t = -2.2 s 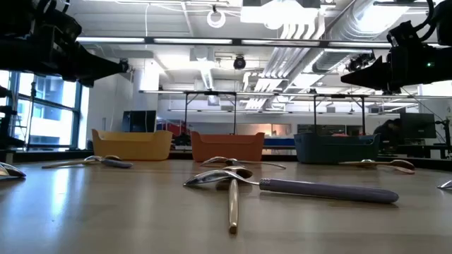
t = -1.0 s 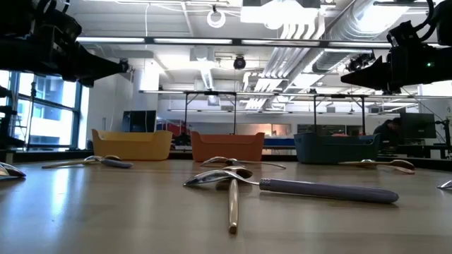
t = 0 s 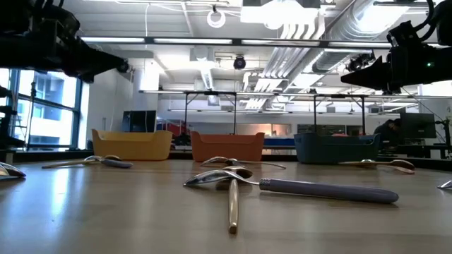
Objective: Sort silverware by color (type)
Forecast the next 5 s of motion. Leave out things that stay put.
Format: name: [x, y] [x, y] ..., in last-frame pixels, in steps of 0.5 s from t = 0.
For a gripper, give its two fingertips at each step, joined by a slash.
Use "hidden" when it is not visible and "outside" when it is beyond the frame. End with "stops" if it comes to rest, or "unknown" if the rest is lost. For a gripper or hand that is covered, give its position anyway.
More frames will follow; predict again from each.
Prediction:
gold spoon: [379, 164] [379, 164] [379, 164] [379, 164] [379, 164] [379, 164] [379, 164] [379, 164] [380, 162] [386, 151] [333, 128]
robot's left gripper: [124, 60]/[124, 60] [124, 50]/[124, 50] [125, 50]/[125, 50] [125, 52]/[125, 52] [125, 51]/[125, 51] [125, 49]/[125, 49] [124, 58]/[124, 58] stops
robot's right gripper: [342, 80]/[342, 80] [343, 80]/[343, 80] [343, 78]/[343, 78] [344, 49]/[344, 49] [331, 83]/[331, 84] [335, 120]/[334, 121] [357, 155]/[353, 153] [366, 165]/[357, 160] [370, 173]/[364, 171] [368, 169]/[368, 169] [307, 113]/[306, 113]

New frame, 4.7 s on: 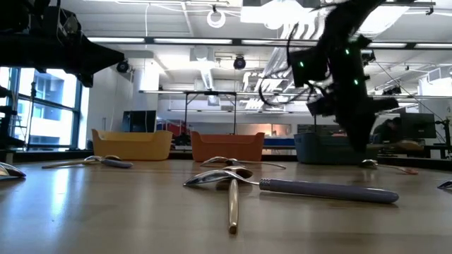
gold spoon: [388, 146] [296, 115] [240, 108] [235, 135] hidden hidden hidden hidden hidden hidden hidden
robot's left gripper: [124, 58]/[124, 58] [124, 57]/[124, 57] [124, 57]/[124, 57] [124, 57]/[124, 57] [124, 57]/[124, 57] [121, 60]/[121, 60] [119, 59]/[119, 59] [127, 67]/[127, 67] [146, 79]/[146, 79] [152, 95]/[152, 95] [130, 139]/[122, 138]
robot's right gripper: [360, 151]/[360, 151] [271, 96]/[271, 96] [220, 107]/[220, 107] [224, 135]/[224, 135] [225, 144]/[225, 143] [224, 127]/[224, 127] [203, 99]/[203, 99] [256, 63]/[256, 63] [276, 73]/[276, 73] [278, 73]/[277, 76] [279, 75]/[278, 78]

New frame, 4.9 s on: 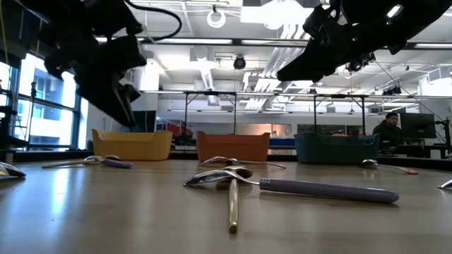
gray-handled spoon: [109, 162] [104, 162] [97, 161] [97, 157] [114, 148] [156, 137] [180, 131] [197, 126] [219, 120] [281, 118] [331, 117]
gold spoon: [83, 162] [83, 162] [81, 162] [85, 162] [104, 162] [108, 162] stops
robot's left gripper: [130, 129]/[125, 127] [129, 163]/[120, 167] [128, 166]/[125, 168] [145, 151]/[145, 151] [164, 131]/[164, 131] [202, 97]/[202, 97] [214, 80]/[214, 80] [215, 79]/[215, 79] [212, 77]/[213, 74] [190, 75]/[190, 68] [190, 75]/[190, 68]
robot's right gripper: [279, 75]/[278, 78] [279, 75]/[278, 78] [279, 75]/[278, 78] [279, 76]/[278, 79] [280, 77]/[279, 80] [280, 82]/[279, 85] [235, 87]/[236, 99] [193, 103]/[196, 113] [200, 109]/[200, 110] [288, 104]/[288, 104] [326, 127]/[326, 126]

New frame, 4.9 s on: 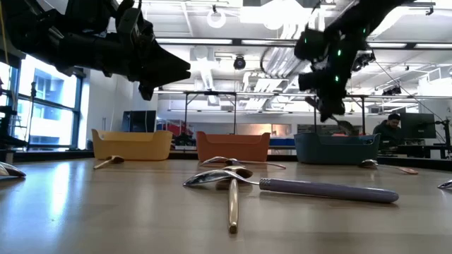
robot's left gripper: [190, 75]/[190, 68] [190, 76]/[189, 70] [188, 80]/[188, 75] [186, 85]/[185, 82] [178, 86]/[178, 85] [172, 90]/[172, 90] stops
robot's right gripper: [322, 121]/[322, 120] [328, 145]/[328, 144] [327, 149]/[326, 145] [321, 117]/[321, 116] [280, 82]/[280, 82] [251, 85]/[251, 85] [291, 104]/[291, 104] [429, 103]/[429, 103] outside outside outside

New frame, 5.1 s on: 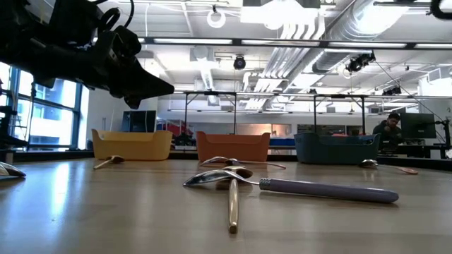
red-handled spoon: hidden hidden [258, 52] [251, 38] [251, 36] [250, 37] [250, 35] [250, 33] stops
robot's left gripper: [173, 90]/[173, 90] [174, 88]/[173, 87] [183, 51]/[182, 43] [230, 25]/[232, 15] [263, 20]/[264, 13] [253, 31]/[254, 27] [249, 32]/[251, 26] [251, 18]/[251, 15] [251, 15]/[252, 9] [252, 8]/[252, 3] [271, 9]/[271, 6]
robot's right gripper: outside [376, 87]/[375, 88] [249, 59]/[249, 59] [247, 44]/[246, 44] [246, 43]/[246, 43] [246, 43]/[246, 44] [246, 41]/[246, 41] [246, 38]/[246, 38] [246, 36]/[246, 36] stops

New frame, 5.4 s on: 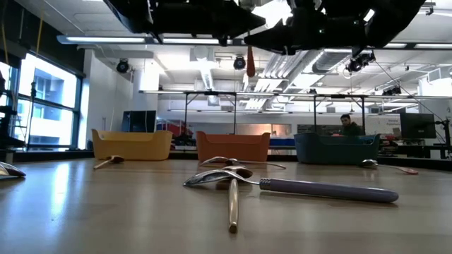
red-handled spoon: [249, 34] [209, 67] [169, 100] [145, 126] [143, 136] hidden hidden hidden hidden hidden hidden
robot's left gripper: [265, 21]/[265, 21] [214, 47]/[214, 47] [159, 99]/[159, 99] [141, 145]/[141, 145] [141, 145]/[140, 147] [145, 112]/[146, 114] [171, 102]/[171, 102] [176, 91]/[176, 91] [175, 92]/[175, 92] [176, 91]/[176, 91] [177, 88]/[177, 84]
robot's right gripper: [246, 42]/[246, 42] [252, 63]/[254, 63] [253, 65]/[253, 65] [252, 65]/[252, 65] [252, 65]/[253, 65] [252, 68]/[255, 68] [271, 108]/[272, 109] [277, 116]/[278, 119] [263, 153]/[265, 152] [264, 169]/[265, 168] [258, 162]/[258, 162]

